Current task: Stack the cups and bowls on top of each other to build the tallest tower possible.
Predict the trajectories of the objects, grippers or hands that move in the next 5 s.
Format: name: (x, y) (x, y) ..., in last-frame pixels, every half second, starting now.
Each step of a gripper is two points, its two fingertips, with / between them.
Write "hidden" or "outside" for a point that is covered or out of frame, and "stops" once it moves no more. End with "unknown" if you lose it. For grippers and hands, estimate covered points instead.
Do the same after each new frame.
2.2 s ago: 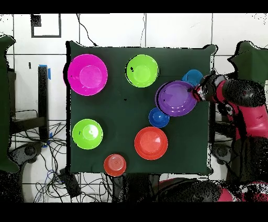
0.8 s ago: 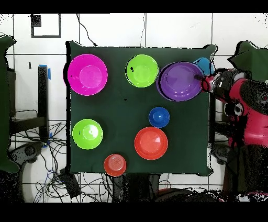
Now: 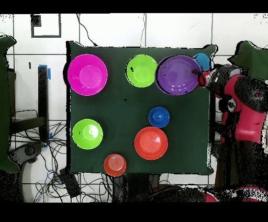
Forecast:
purple bowl: (179, 75) (179, 70) (179, 65) (177, 58) (176, 51) (176, 49) (174, 47) (169, 50) (162, 53) (149, 67) (136, 83)
translucent teal cup: (199, 65) (199, 62) (198, 59) (197, 52) (195, 46) (194, 45) (190, 44) (183, 47) (175, 50) (160, 63) (159, 71)
gripper: (197, 71)/(197, 71) (197, 68)/(197, 68) (199, 64)/(199, 64) (196, 57)/(196, 57) (194, 51)/(194, 51) (194, 50)/(194, 50) (192, 48)/(192, 48) (186, 49)/(186, 49) (178, 52)/(178, 52) (163, 65)/(163, 65) (151, 78)/(151, 78)

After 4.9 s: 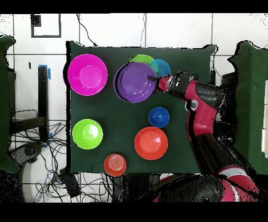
purple bowl: (137, 83) (134, 88) (134, 91) (137, 88) (137, 78) (136, 71) (136, 72) (140, 78) (147, 90) (151, 97) (152, 100)
translucent teal cup: (160, 70) (157, 74) (155, 74) (147, 71) stops
gripper: (151, 78)/(151, 78) (149, 82)/(149, 82) (148, 83)/(148, 83) (150, 79)/(150, 79) (152, 68)/(152, 68) (149, 61)/(149, 61) (148, 63)/(148, 63) (152, 67)/(152, 67) (160, 82)/(160, 82) (163, 89)/(163, 89) (164, 91)/(164, 91)

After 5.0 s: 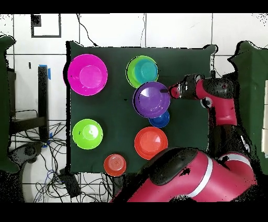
purple bowl: (152, 100) (154, 100) (156, 99) (161, 97) (165, 95) (168, 92) (171, 88) (176, 81) (178, 76) (177, 70) (171, 68)
gripper: (164, 91)/(164, 91) (166, 91)/(166, 91) (168, 90)/(168, 90) (173, 89)/(173, 89) (179, 86)/(179, 86) (182, 84)/(182, 84) (184, 80)/(184, 80) (189, 73)/(189, 73) (193, 67)/(193, 67) (194, 62)/(194, 62) (186, 60)/(186, 60)

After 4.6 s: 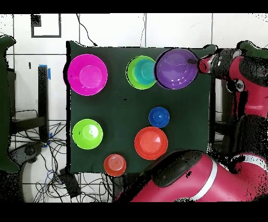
purple bowl: (177, 69) (169, 68) (167, 62) (168, 57) (168, 56) (169, 59) (169, 58) (168, 56) (164, 53) (159, 51) (159, 50)
gripper: (192, 61)/(192, 61) (183, 61)/(183, 61) (182, 56)/(182, 56) (184, 51)/(184, 51) (183, 52)/(183, 52) (184, 56)/(184, 56) (186, 53)/(186, 53) (185, 50)/(185, 50) (180, 46)/(180, 46) (175, 44)/(175, 44) (174, 44)/(174, 44)

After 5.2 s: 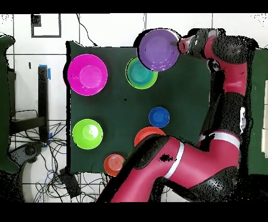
purple bowl: (159, 50) (160, 47) (151, 36) (142, 25) (137, 21) (127, 26) (116, 36) (119, 59) (126, 83) (132, 93) (135, 91)
gripper: (175, 43)/(175, 43) (176, 40)/(176, 40) (168, 26)/(168, 26) (160, 14)/(160, 14) (157, 9)/(157, 9) (146, 18)/(146, 18) (133, 30)/(133, 30) (134, 52)/(134, 52) (146, 78)/(146, 78) (148, 85)/(148, 85) (152, 82)/(152, 82)

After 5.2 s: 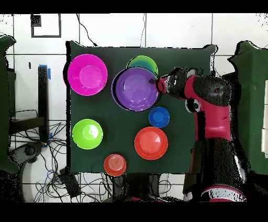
purple bowl: (137, 89) (142, 88) (145, 89) (148, 85) (151, 83) (153, 81) (154, 81) (157, 74) (158, 68) (157, 64) (155, 62)
gripper: (153, 81)/(153, 81) (159, 81)/(159, 81) (161, 83)/(161, 83) (165, 79)/(165, 79) (166, 76)/(166, 76) (169, 75)/(169, 75) (170, 76)/(170, 76) (172, 71)/(172, 71) (174, 65)/(174, 65) (174, 60)/(174, 60) (171, 55)/(171, 55)

